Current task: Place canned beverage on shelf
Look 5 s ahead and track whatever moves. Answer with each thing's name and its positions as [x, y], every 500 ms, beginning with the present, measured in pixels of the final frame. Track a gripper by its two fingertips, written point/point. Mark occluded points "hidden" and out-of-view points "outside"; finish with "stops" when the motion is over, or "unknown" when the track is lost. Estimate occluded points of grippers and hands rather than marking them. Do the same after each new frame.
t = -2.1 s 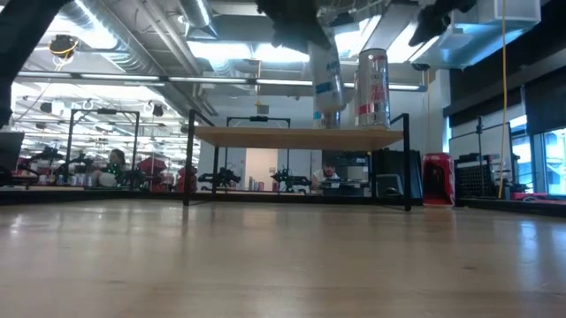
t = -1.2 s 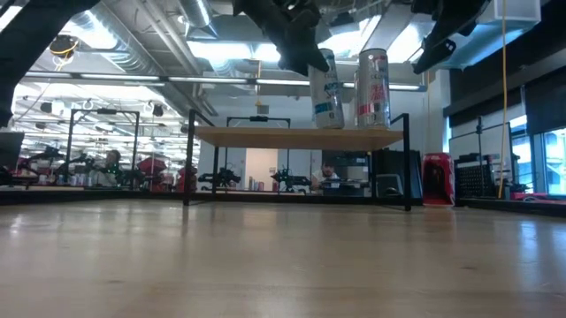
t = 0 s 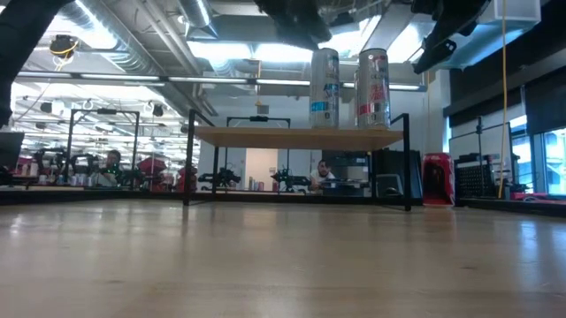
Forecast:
silver Diet Coke can: hidden hidden hidden hidden hidden hidden [564, 175] hidden [559, 196] [473, 190] [420, 184]
robot's left gripper: [320, 51]/[331, 41] [297, 21]/outside outside outside [151, 10]/outside [160, 7]/outside [170, 2]/outside outside outside [184, 47]/outside [176, 180]/[72, 104]
robot's right gripper: [426, 48]/[416, 73] [419, 43]/[408, 69] [416, 13]/[399, 49] [477, 31]/[475, 68] [531, 100]/[556, 105] outside outside [495, 99]/[500, 108] [528, 15]/[528, 66] outside outside/[550, 154]

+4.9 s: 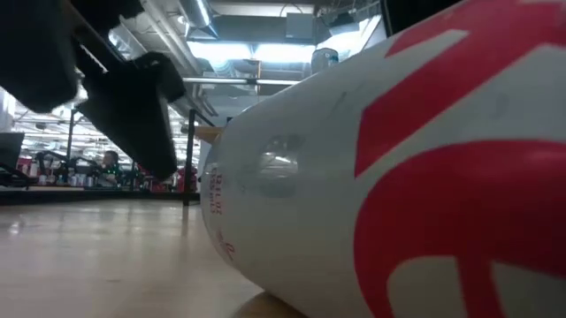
silver Diet Coke can: [420, 184] [419, 184] [460, 184] [447, 191] [420, 195] [386, 194] [384, 193] [372, 194] [335, 193] [319, 111] [305, 3]
robot's left gripper: [164, 176]/[56, 107] [255, 154]/[226, 77] [289, 211]/[294, 181] [328, 199]/[358, 171] [267, 128]/[264, 83] [266, 88]/[263, 24] [341, 82]/[336, 20] [359, 176]/[340, 152] [344, 214]/[305, 200] [331, 178]/[310, 172] [305, 4]/outside
robot's right gripper: outside/[555, 149] [464, 3]/[472, 150] [386, 11]/[415, 151] [435, 126]/[470, 212] [328, 156]/[362, 197] [372, 74]/[389, 128] [548, 71]/[527, 126] outside outside outside outside

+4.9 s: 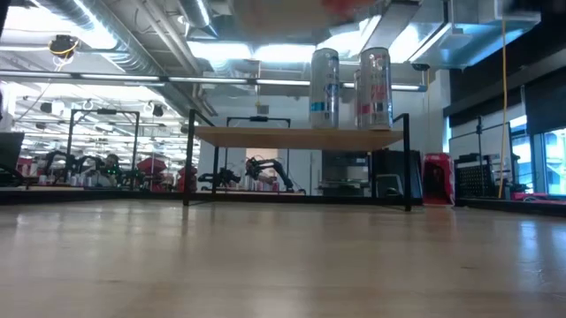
silver Diet Coke can: [305, 3] hidden hidden hidden hidden hidden hidden [258, 50] [208, 135] [207, 153] [207, 155]
robot's left gripper: [317, 16]/outside outside outside outside outside outside outside outside outside outside outside
robot's right gripper: outside/[512, 12] outside outside outside outside outside outside [242, 4]/[261, 40] [181, 105]/[209, 127] [173, 105]/[210, 133] [211, 11]/[230, 59]

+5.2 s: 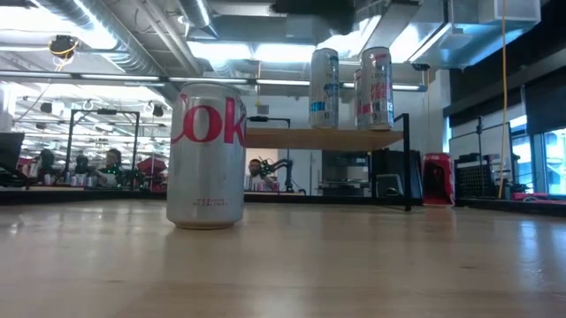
silver Diet Coke can: [207, 155] [207, 155] [207, 155] [207, 155] [207, 155] [233, 113] [276, 43] [278, 34] [275, 74] [284, 105] [287, 104]
robot's left gripper: outside [224, 1]/outside outside [199, 82]/[191, 45] [217, 129]/[203, 97] [229, 158]/[228, 140] [289, 58]/[296, 25] [281, 37]/[292, 21] [281, 80]/[285, 66] [292, 108]/[293, 99] [295, 107]/[297, 97]
robot's right gripper: outside/[275, 11] outside outside/[346, 12] outside/[348, 11] outside/[349, 11] outside/[362, 14] outside [394, 0]/[391, 17] [393, 23]/[394, 38] [394, 38]/[399, 51] [395, 39]/[400, 52]

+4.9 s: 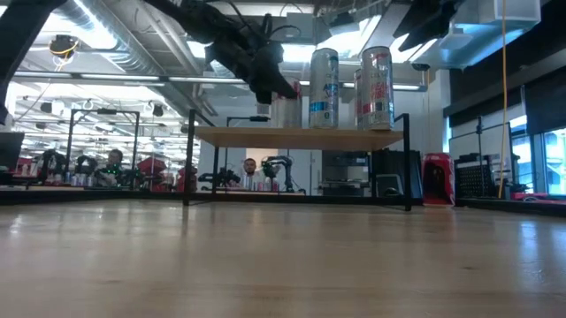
robot's left gripper: [295, 108]/[296, 97] [288, 81]/[293, 72] [261, 26]/outside outside outside outside outside outside outside outside [102, 110]/[20, 94]
robot's right gripper: [395, 38]/[399, 51] [396, 40]/[401, 53] [391, 35]/[398, 49] outside/[369, 4] outside outside/[319, 9] outside/[319, 10] outside/[319, 10] outside/[319, 10] outside/[319, 9] outside/[320, 8]

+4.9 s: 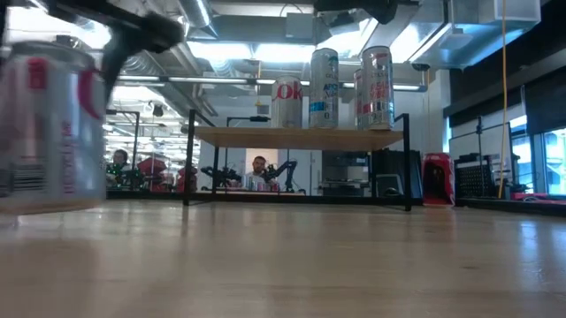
silver Diet Coke can: [50, 129] [73, 121] [77, 136] [79, 142] [80, 142] [77, 142] [75, 142] [106, 144] [171, 149] [219, 153] [225, 155]
robot's left gripper: [88, 109]/[2, 93] [123, 107]/[20, 85] [137, 97]/[36, 81] outside [93, 47]/outside [64, 51]/[114, 9] [59, 82]/[101, 55] [94, 111]/[112, 101] [195, 112]/[166, 102] [247, 123]/[197, 116] [264, 81]/[226, 53]
robot's right gripper: outside/[320, 8] outside/[320, 9] outside/[319, 9] outside/[365, 6] outside/[411, 25] [457, 5]/[422, 33] [445, 5]/[414, 30] [432, 2]/[404, 24] outside/[395, 22] outside/[395, 35] outside/[399, 31]

